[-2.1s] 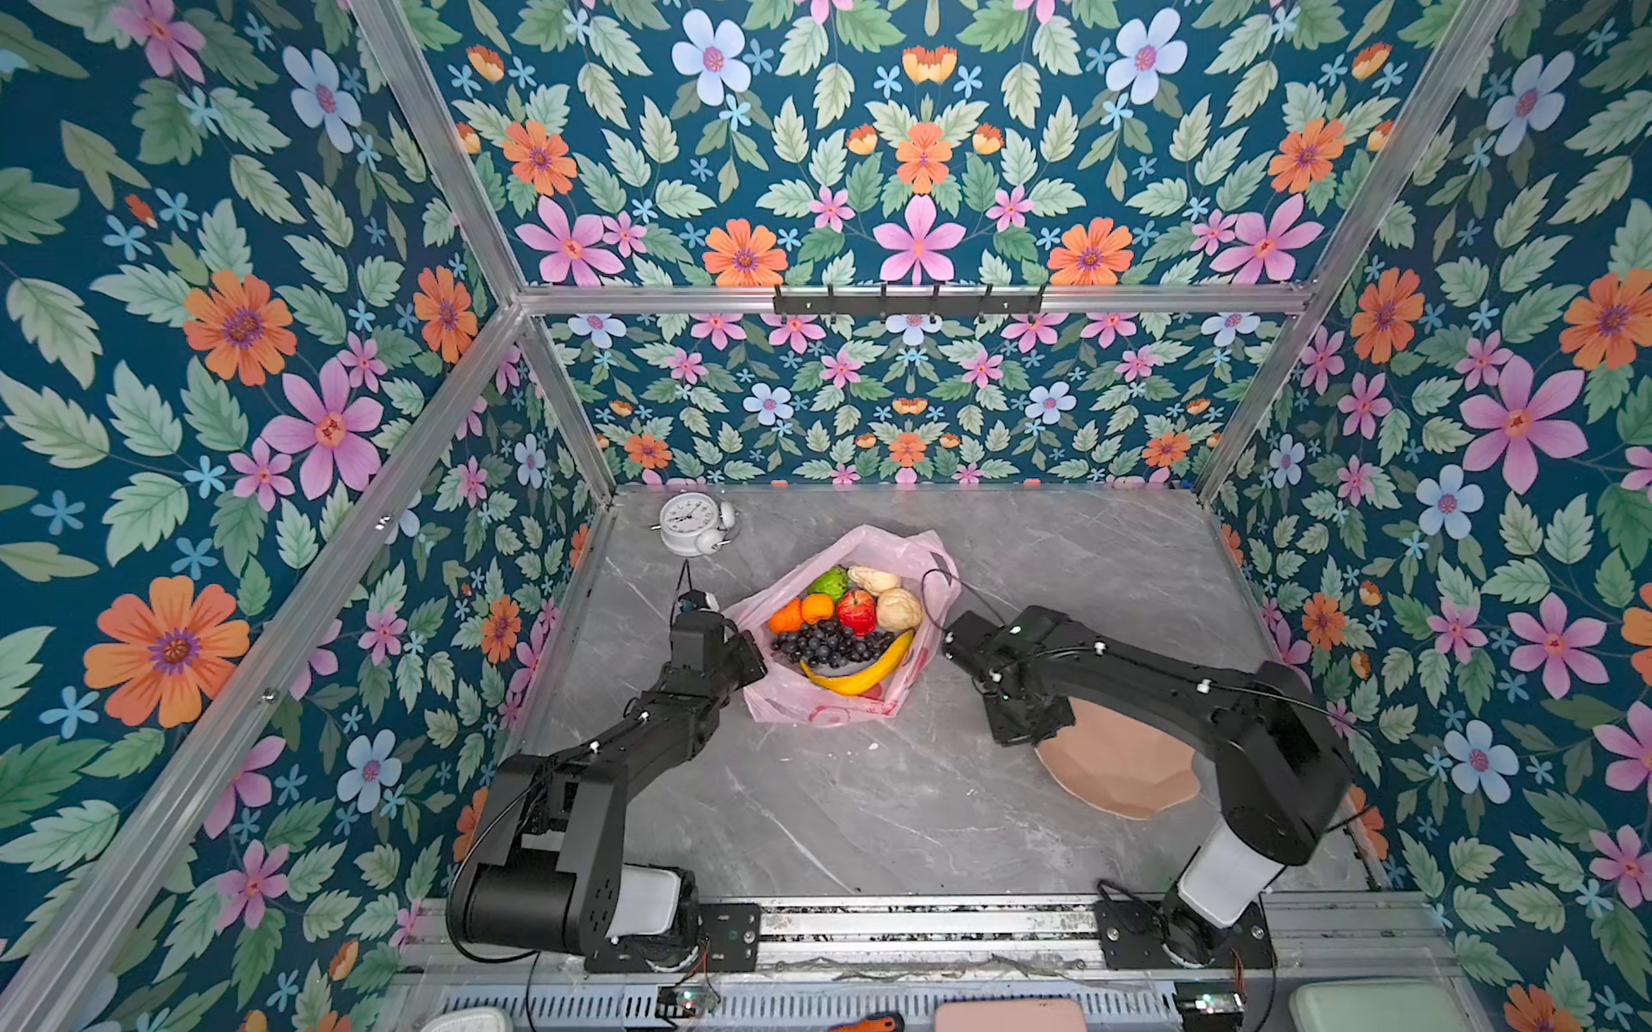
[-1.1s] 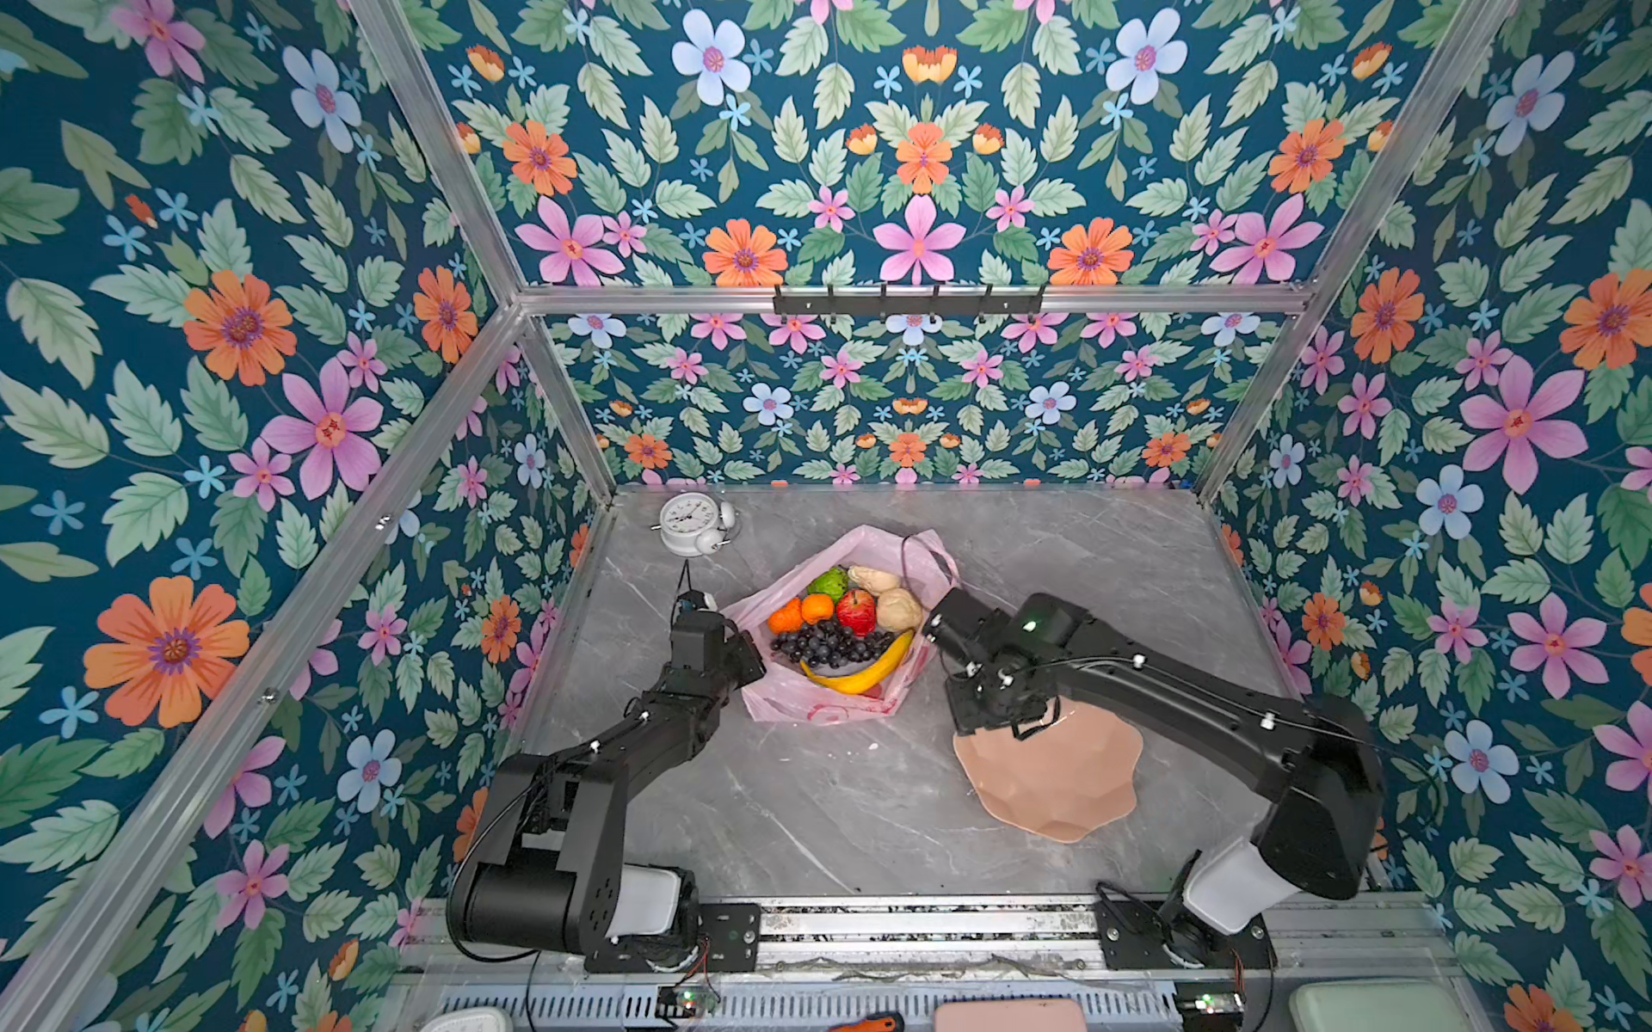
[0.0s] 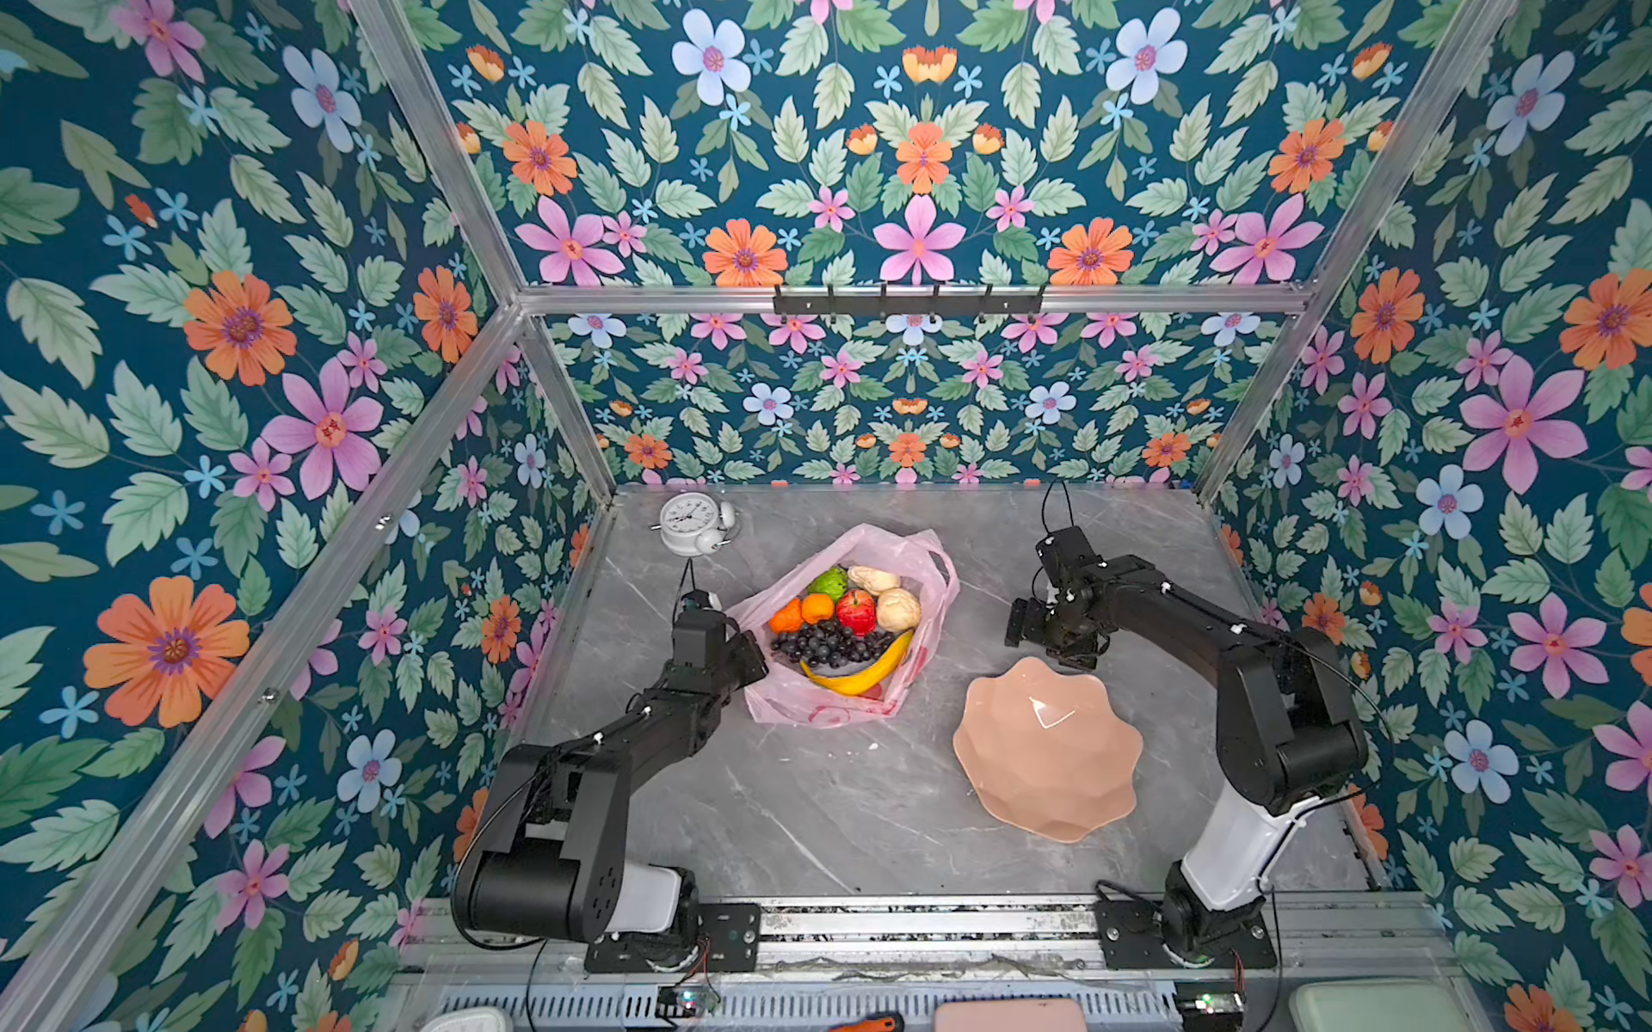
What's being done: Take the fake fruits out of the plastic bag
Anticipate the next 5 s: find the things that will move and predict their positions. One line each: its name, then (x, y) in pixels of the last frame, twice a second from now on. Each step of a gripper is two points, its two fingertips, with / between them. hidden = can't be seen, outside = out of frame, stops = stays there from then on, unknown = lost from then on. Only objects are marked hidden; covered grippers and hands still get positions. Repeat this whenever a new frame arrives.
pink plastic bag: (847, 627) (847, 627) (847, 627) (849, 627) (884, 637) (902, 643) stops
round beige fruit: (896, 609) (896, 609) (896, 609) (896, 609) (933, 617) (956, 626) stops
red apple: (857, 611) (857, 611) (857, 611) (857, 611) (892, 617) (914, 623) stops
pale pear: (872, 580) (872, 580) (872, 580) (872, 580) (907, 588) (931, 597) stops
green fruit: (829, 586) (829, 586) (829, 586) (831, 586) (870, 595) (891, 600) stops
orange fruit: (816, 606) (816, 606) (816, 606) (818, 606) (855, 610) (876, 613) stops
orange fruit: (787, 617) (787, 617) (787, 617) (794, 617) (836, 622) stops
dark grape bunch: (831, 645) (831, 645) (831, 645) (835, 645) (871, 651) (886, 653) stops
yellow banana: (860, 673) (860, 673) (860, 673) (860, 675) (893, 682) (910, 685) stops
robot's left gripper: (751, 647)/(751, 647) (754, 648)/(754, 648) (757, 648)/(757, 648) (764, 646)/(765, 646) (805, 644)/(806, 644) stops
robot's right gripper: (1009, 642)/(1059, 660) (1002, 681)/(1056, 693) (962, 607)/(1015, 612) (924, 587)/(958, 587) (983, 613)/(988, 613) (1022, 641)/(1028, 642) (997, 625)/(1024, 626) (959, 621)/(995, 609) (944, 631)/(972, 612) stops

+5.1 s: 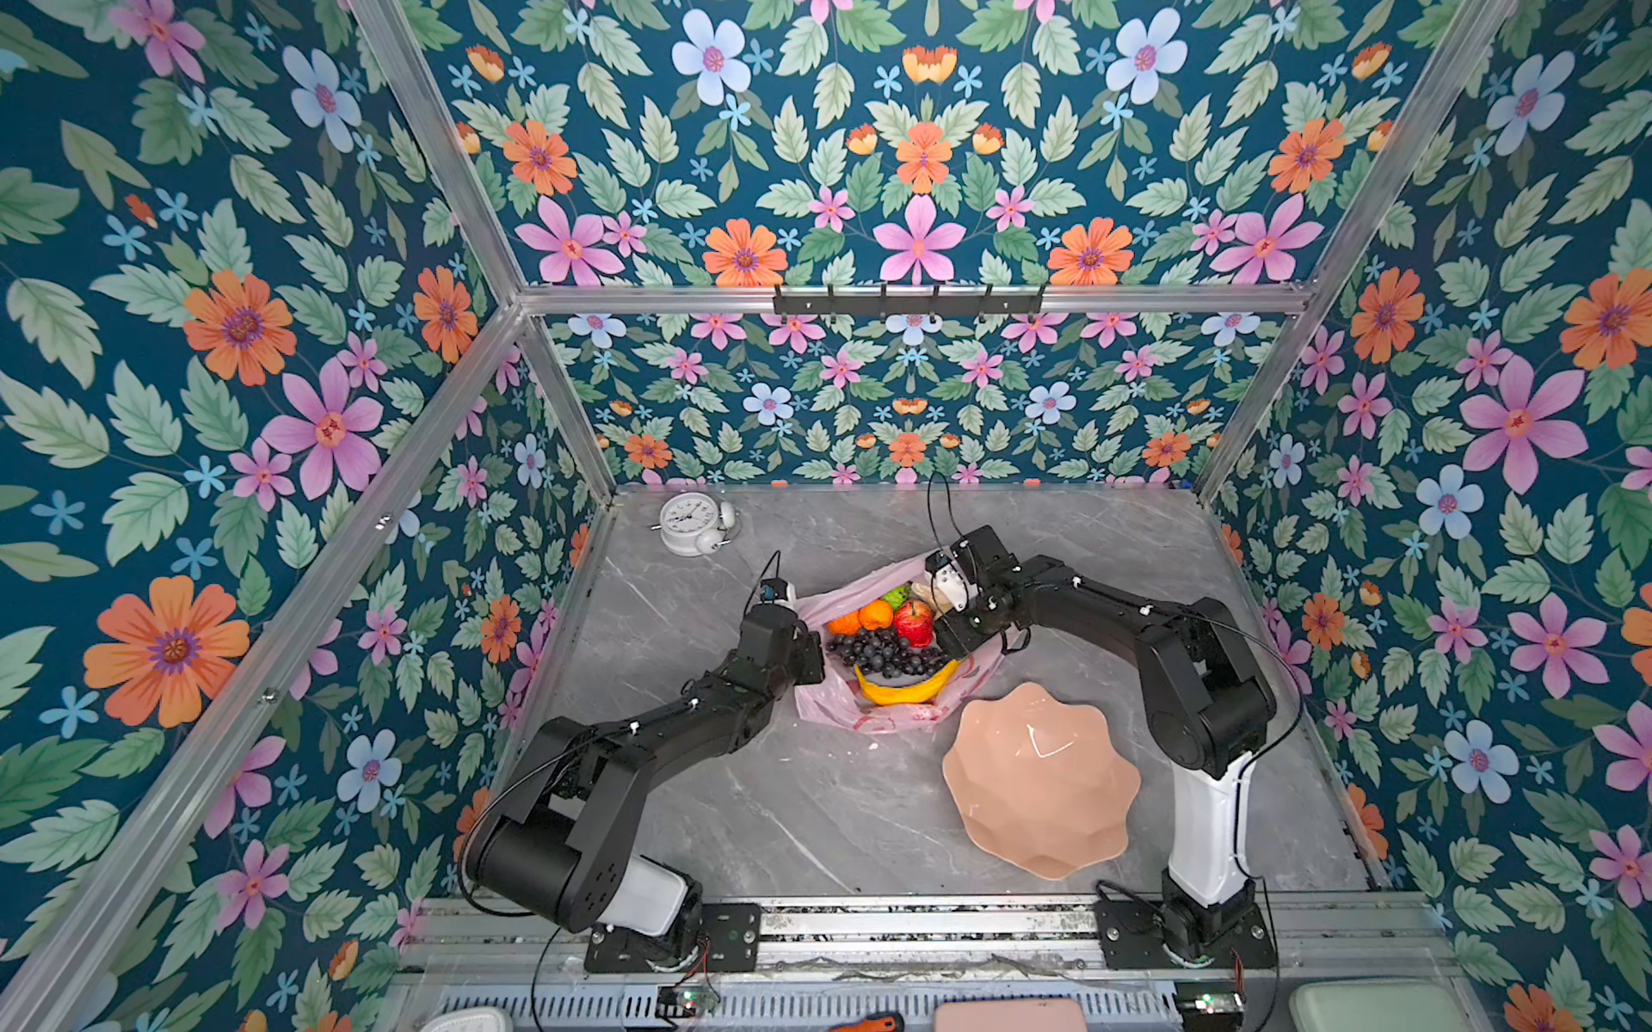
round beige fruit: (955, 630) (953, 627) (955, 626) (974, 642) (1020, 715) (1056, 779) (1058, 795) stops
robot's right gripper: (943, 643)/(977, 618) (942, 638)/(970, 618) (936, 630)/(965, 611) (952, 640)/(984, 624) (1005, 733)/(1042, 717) (1039, 798)/(1076, 776) (1045, 816)/(1083, 793) stops

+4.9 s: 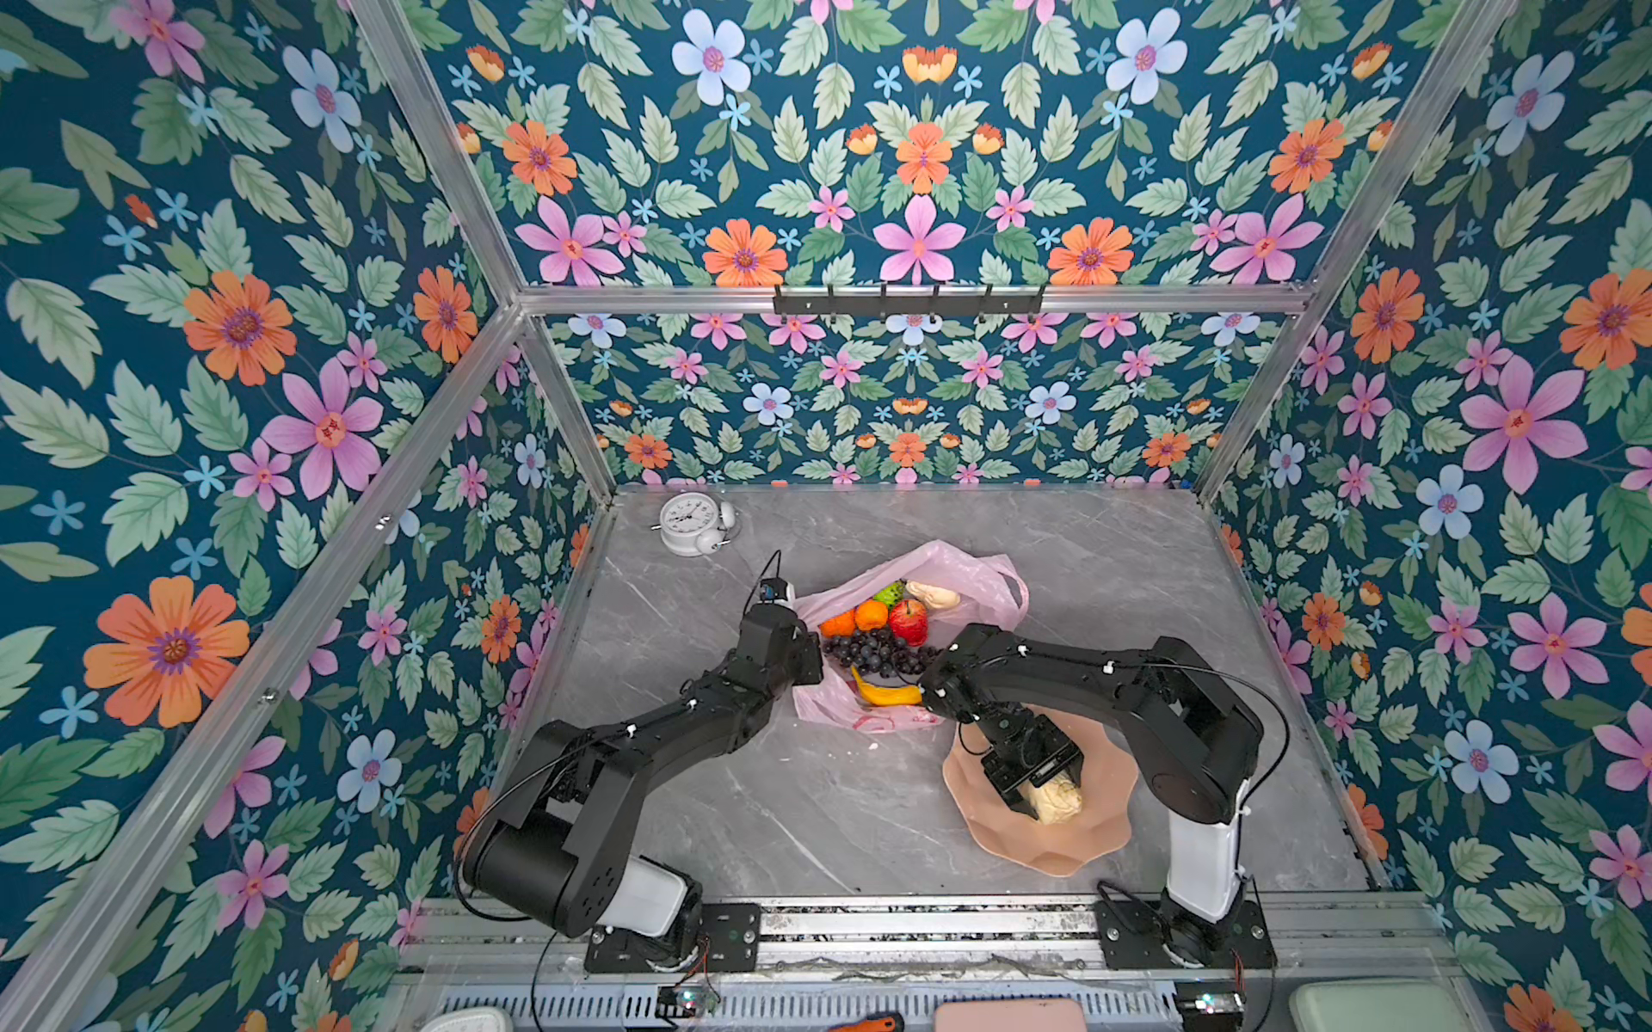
red apple: (909, 619) (909, 619) (909, 619) (909, 622) (909, 622) (910, 622) (913, 622) (916, 614) (944, 633) (991, 663) (1034, 704)
robot's right gripper: (1040, 817)/(1079, 786) (1034, 813)/(1081, 775) (1017, 777)/(1065, 741) (943, 677)/(990, 653) (903, 622)/(946, 608) (893, 620)/(934, 611) (895, 624)/(936, 615) (901, 615)/(936, 608) (906, 623)/(941, 613) (967, 663)/(1007, 653) (1022, 706)/(1065, 701)

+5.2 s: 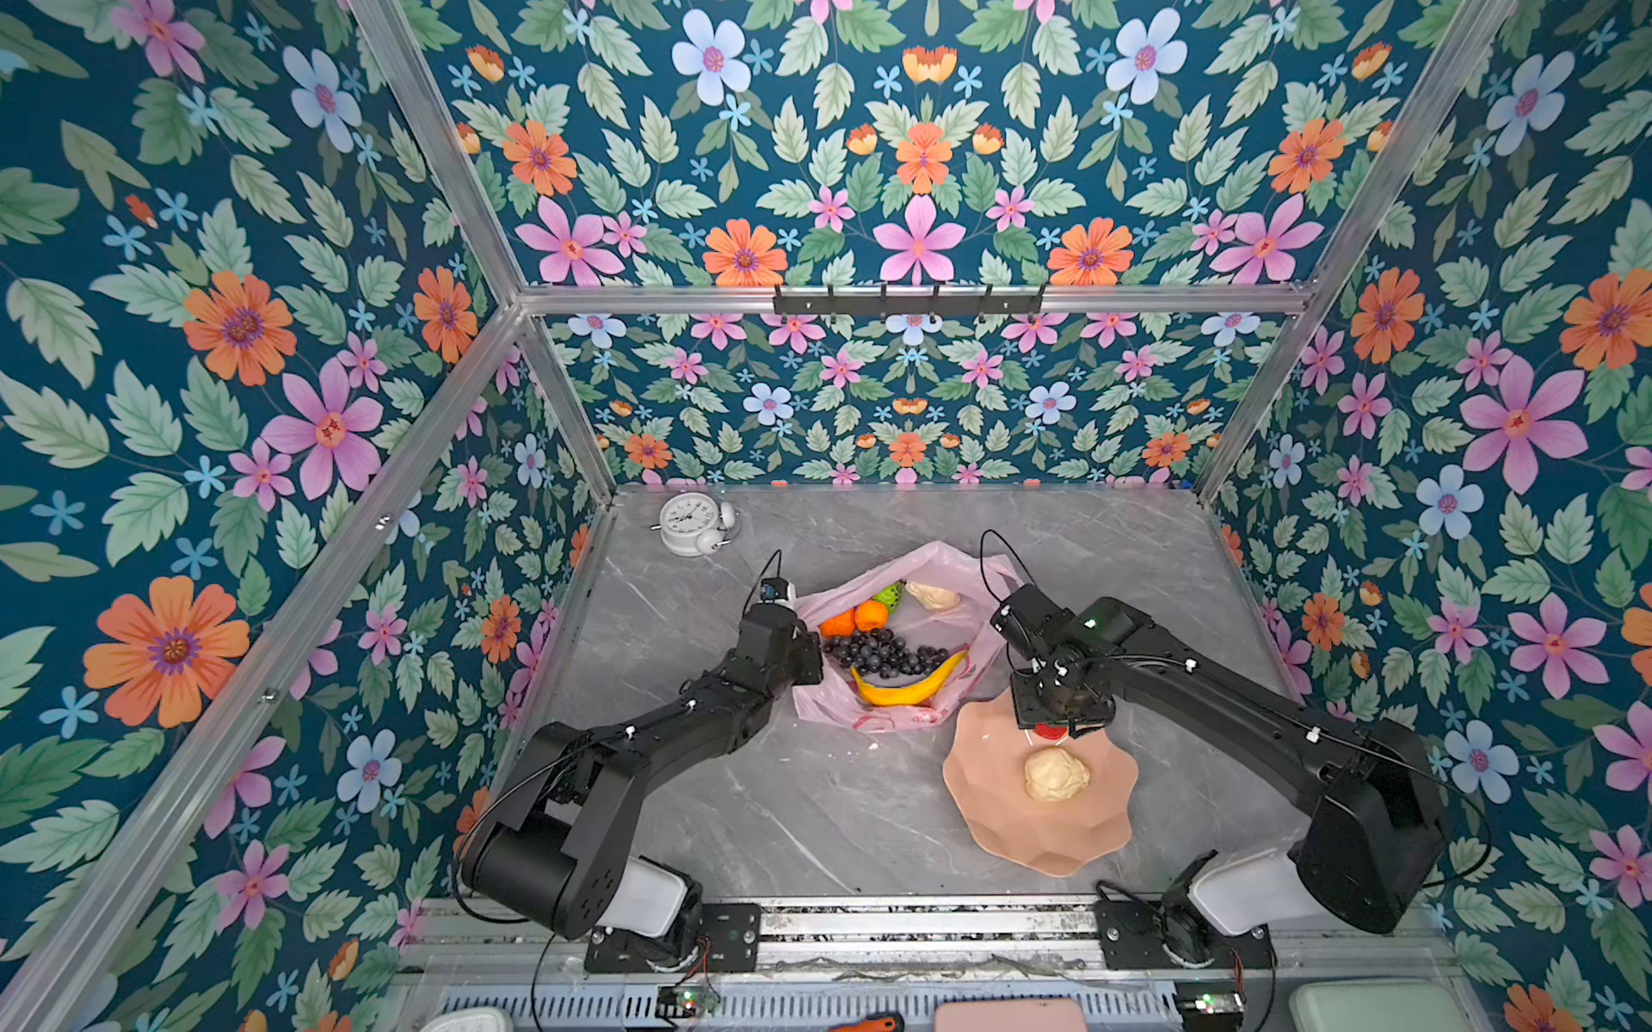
round beige fruit: (1056, 771) (1056, 777) (1054, 798) (1045, 813) stops
red apple: (1051, 720) (1045, 730) (1044, 755) stops
robot's right gripper: (1026, 716)/(1069, 712) (1023, 728)/(1065, 725) (1022, 756)/(1063, 751) (1026, 773)/(1068, 767) (1025, 781)/(1075, 775) (1024, 760)/(1078, 755) (963, 665)/(1010, 655) (921, 636)/(953, 616) (913, 622)/(941, 597) (916, 605)/(942, 575) (909, 591)/(939, 556)

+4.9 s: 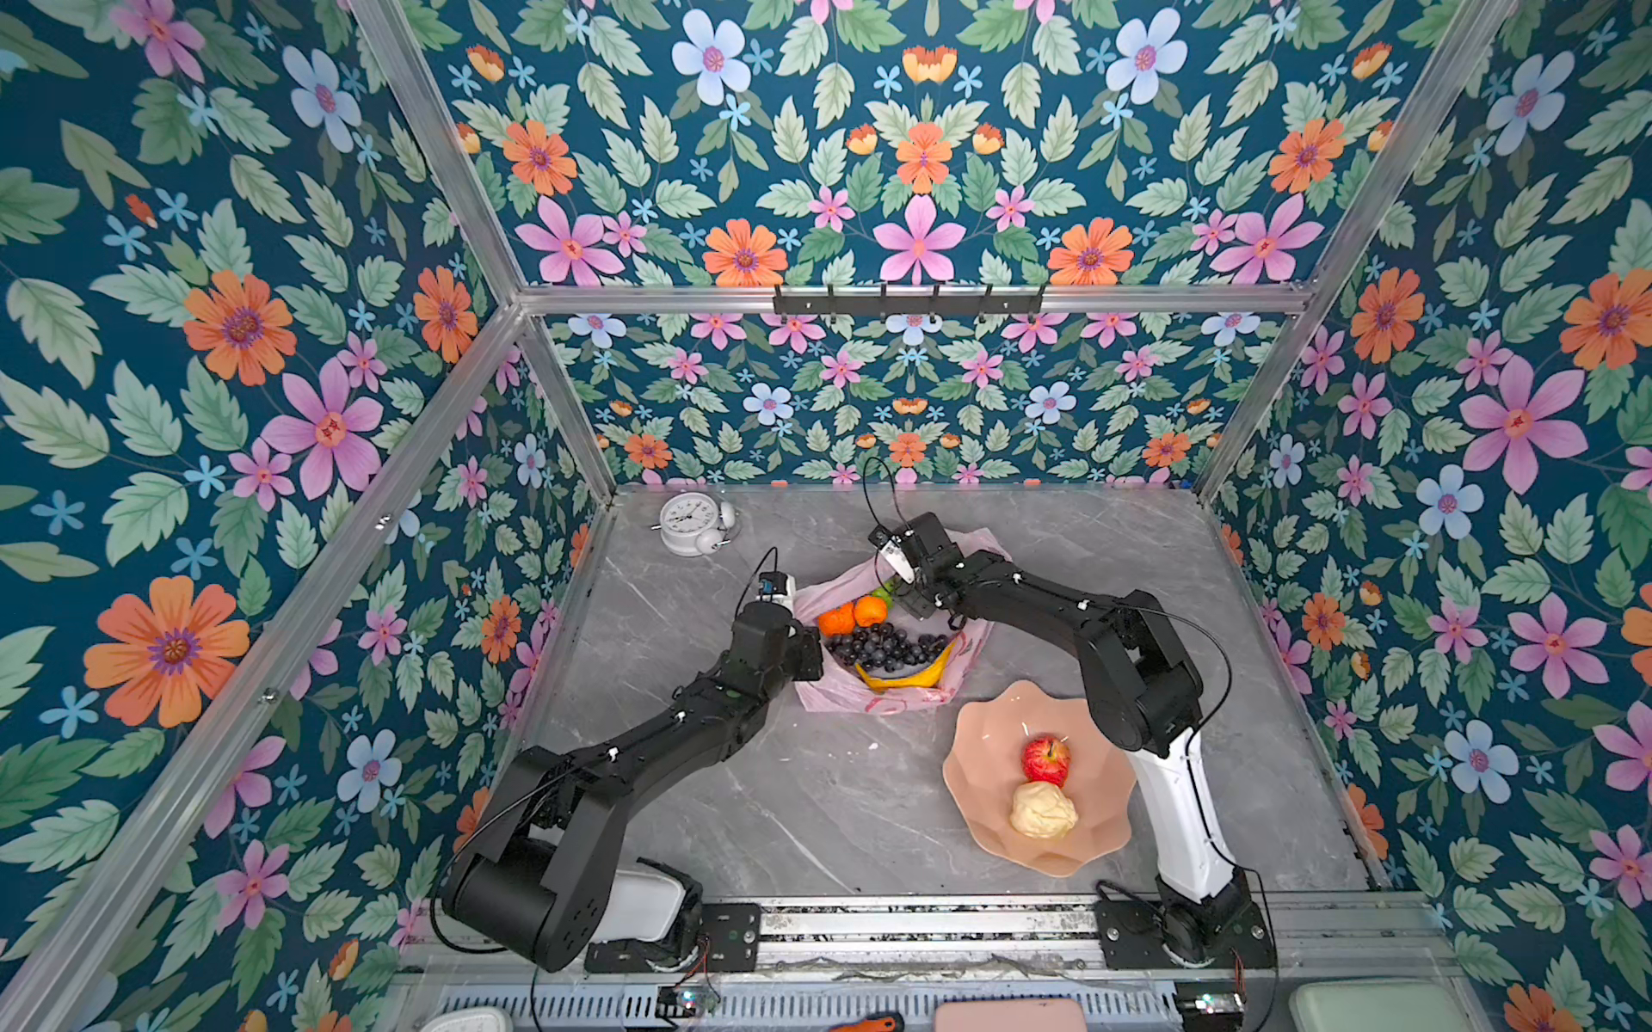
pale pear: hidden hidden hidden (937, 586) (983, 601) (1047, 674) (1072, 714) (1077, 735) (1083, 742) (1077, 754) (1074, 756)
robot's right gripper: (911, 592)/(938, 558) (913, 590)/(941, 558) (920, 585)/(941, 563) (936, 604)/(960, 583) (973, 621)/(1006, 610) (1029, 698)/(1063, 694) (1056, 744)/(1091, 744) (1056, 756)/(1091, 754) (1066, 764)/(1101, 766) (1060, 778)/(1095, 781) (1056, 779)/(1099, 783)

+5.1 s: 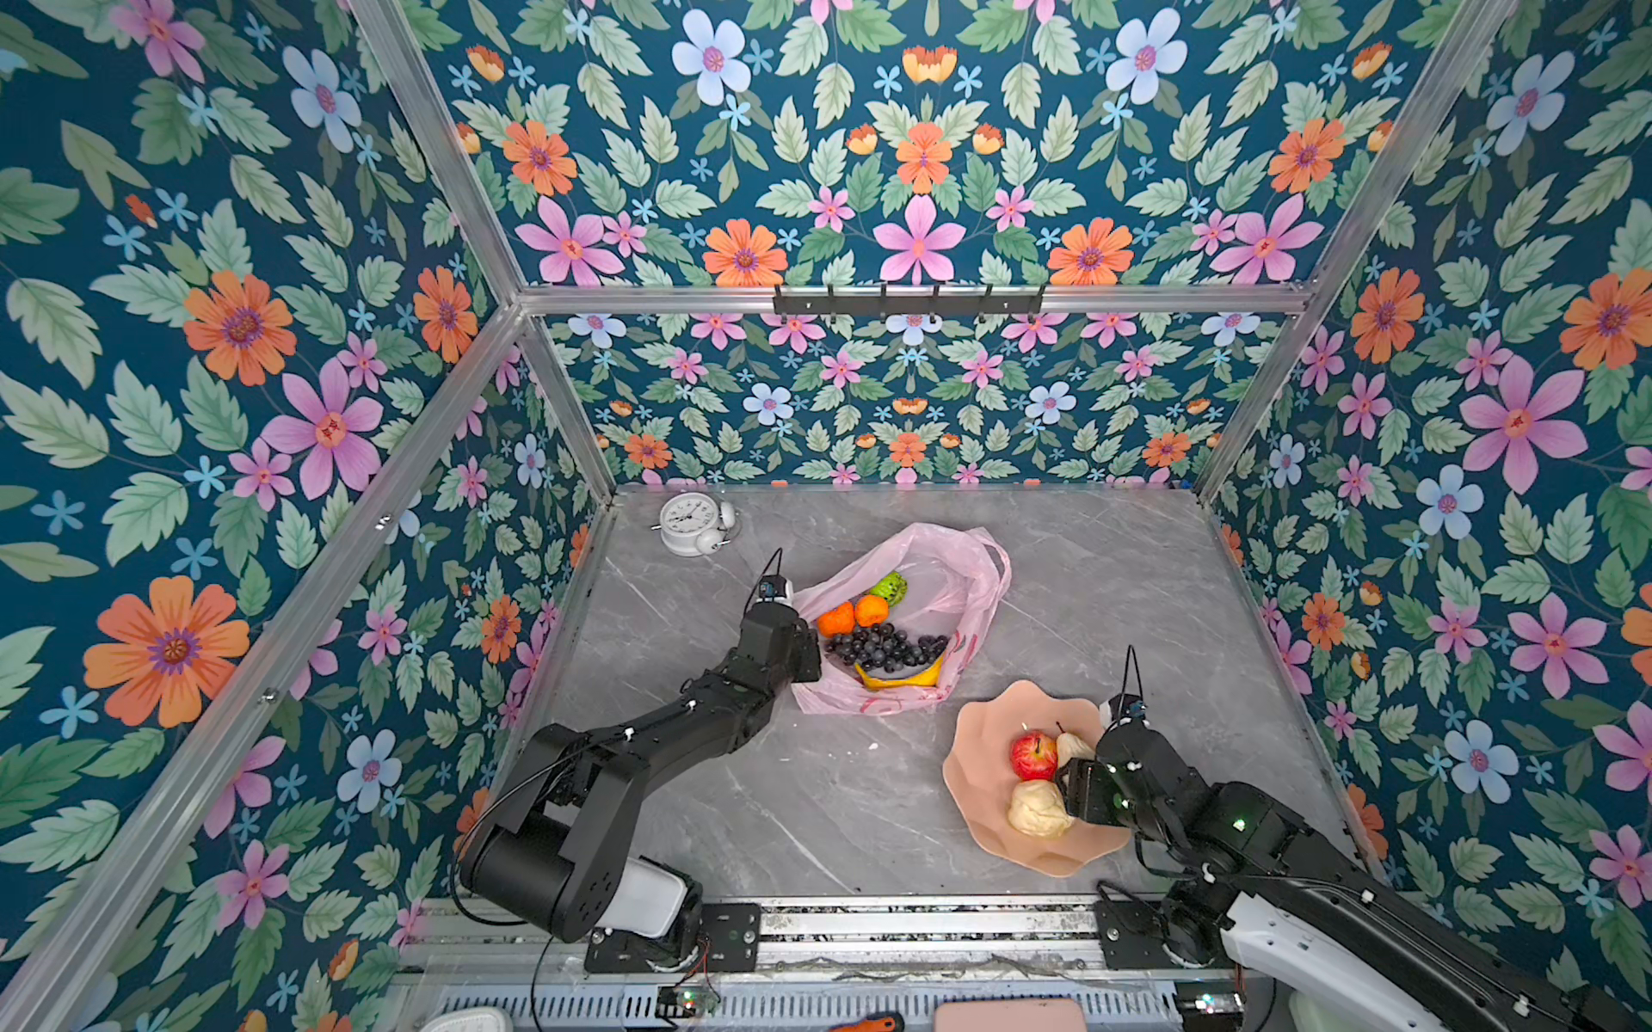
robot's right gripper: (1055, 779)/(1101, 784) (1056, 775)/(1102, 781) (1033, 696)/(1088, 702) (929, 601)/(972, 608) (889, 587)/(924, 598) (880, 576)/(915, 589) (869, 572)/(907, 585) (860, 575)/(905, 586) (865, 580)/(907, 589) (876, 580)/(915, 586) (886, 581)/(918, 584)

